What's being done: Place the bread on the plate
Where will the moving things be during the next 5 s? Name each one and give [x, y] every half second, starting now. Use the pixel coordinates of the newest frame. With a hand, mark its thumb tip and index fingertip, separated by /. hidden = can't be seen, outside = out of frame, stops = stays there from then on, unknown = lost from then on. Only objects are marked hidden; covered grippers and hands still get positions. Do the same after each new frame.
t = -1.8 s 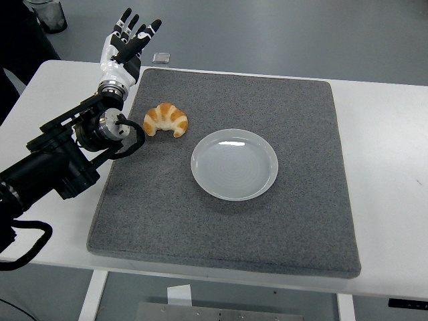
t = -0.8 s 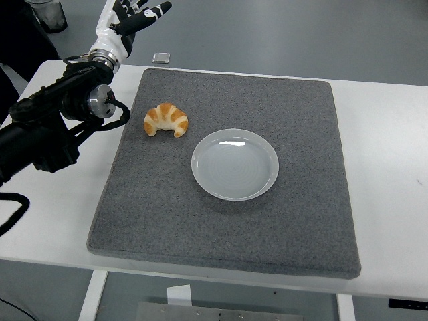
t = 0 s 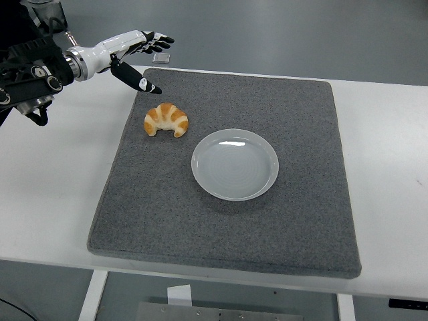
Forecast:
croissant: [166, 119] [166, 119] [166, 119] [166, 119] [166, 119] [166, 119] [166, 119] [165, 117] [166, 116] [174, 97] [173, 41]
black and white robot hand: [160, 92]/[173, 41] [153, 115]/[176, 69] [157, 122]/[179, 82] [162, 130]/[182, 94] [164, 132]/[184, 98] [165, 137]/[186, 101] [169, 137]/[189, 106] [172, 131]/[187, 109] [173, 127]/[186, 111] [181, 109]/[194, 92] [180, 54]/[195, 35]

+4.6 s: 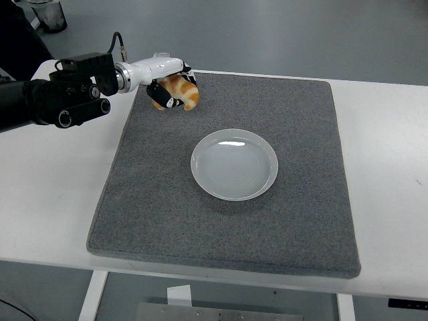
croissant: [176, 91] [172, 29] [218, 35] [261, 57] [275, 95] [254, 124] [239, 145] [237, 156] [236, 165] [235, 168] [237, 169]
black and white robot hand: [183, 103]/[197, 86] [179, 43]/[195, 23] [223, 51]/[244, 31] [264, 74]/[291, 56] [276, 112]/[306, 98] [254, 138]/[280, 127] [239, 158]/[263, 149] [237, 168]/[261, 160] [237, 176]/[259, 168] [236, 180]/[258, 171] [238, 181]/[262, 171]

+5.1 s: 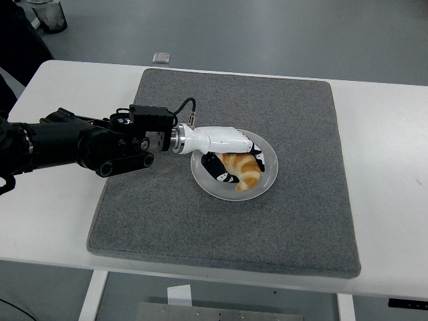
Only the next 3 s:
black and white robot hand: [239, 181]/[263, 171] [238, 177]/[281, 145] [255, 131]/[292, 78] [247, 68]/[247, 11] [202, 27]/[175, 0] [162, 26]/[129, 2] [155, 25]/[122, 7]

